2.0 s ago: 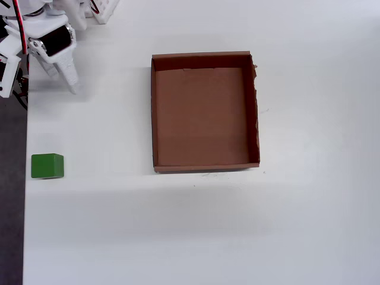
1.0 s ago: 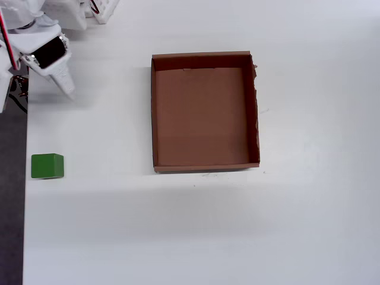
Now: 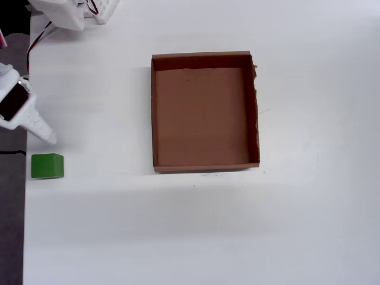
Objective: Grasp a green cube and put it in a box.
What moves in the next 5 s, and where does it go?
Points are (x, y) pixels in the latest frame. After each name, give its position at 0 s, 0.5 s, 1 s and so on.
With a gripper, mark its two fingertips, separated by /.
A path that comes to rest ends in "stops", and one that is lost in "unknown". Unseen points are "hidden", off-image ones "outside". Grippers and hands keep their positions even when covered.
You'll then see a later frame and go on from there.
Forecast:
gripper: (15, 116)/(31, 127) (10, 151)/(26, 159) (24, 163)/(40, 170) (30, 161)/(41, 165) (36, 157)/(42, 159) (39, 151)/(39, 151) (84, 144)/(85, 144) (156, 106)/(156, 106) (175, 99)/(175, 99) (175, 98)/(175, 98) (175, 100)/(180, 100)

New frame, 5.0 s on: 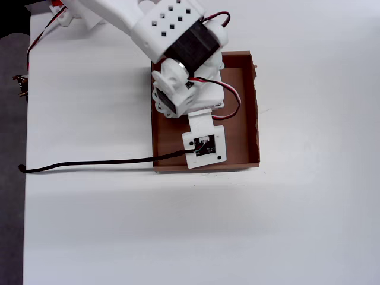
gripper: (175, 100)/(180, 100) (58, 94)/(63, 98) (47, 54)/(50, 58) (53, 54)/(56, 58) stops

